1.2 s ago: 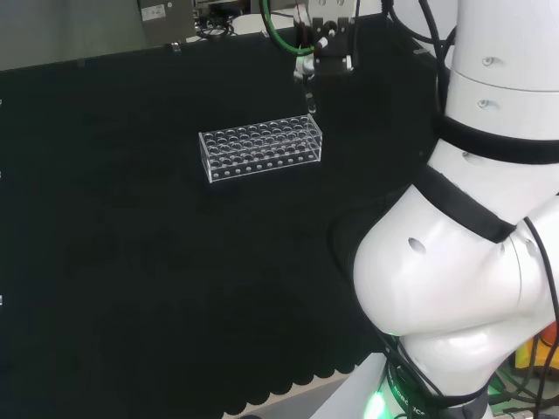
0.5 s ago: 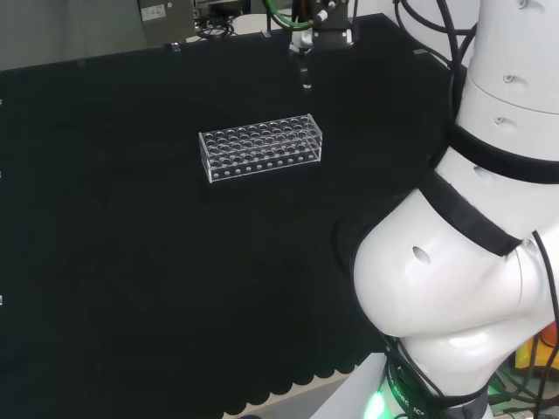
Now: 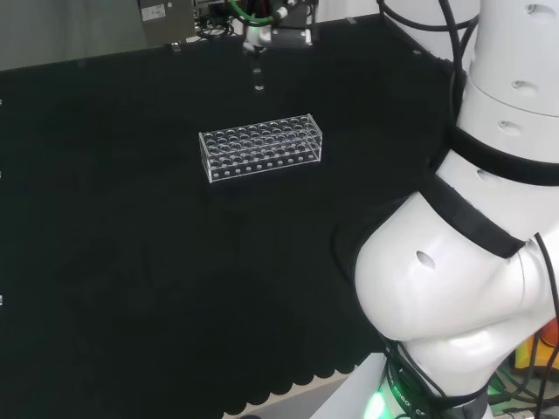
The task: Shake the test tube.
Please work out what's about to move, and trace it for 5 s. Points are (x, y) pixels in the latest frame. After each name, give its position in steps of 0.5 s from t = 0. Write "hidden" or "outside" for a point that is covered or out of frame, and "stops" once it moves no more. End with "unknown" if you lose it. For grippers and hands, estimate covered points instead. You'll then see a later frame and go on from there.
clear glass test tube: (256, 72) (220, 65) (282, 65) (342, 60) (327, 61) (271, 67) (229, 67) (273, 62) (339, 54) (355, 49) (309, 52)
robot's hand: (260, 48) (231, 47) (285, 42) (354, 35) (338, 36) (270, 41) (226, 40) (273, 37) (347, 30) (356, 23) (285, 28)

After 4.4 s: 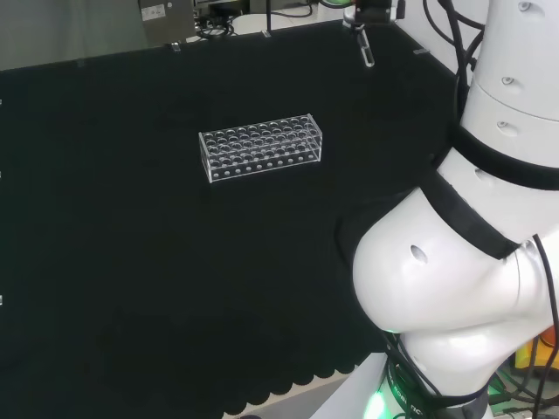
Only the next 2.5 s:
clear glass test tube: (364, 48) (319, 51) (273, 54) (266, 58) (324, 58) (363, 55)
robot's hand: (363, 23) (303, 28) (241, 25) (265, 31) (326, 32) (362, 31)

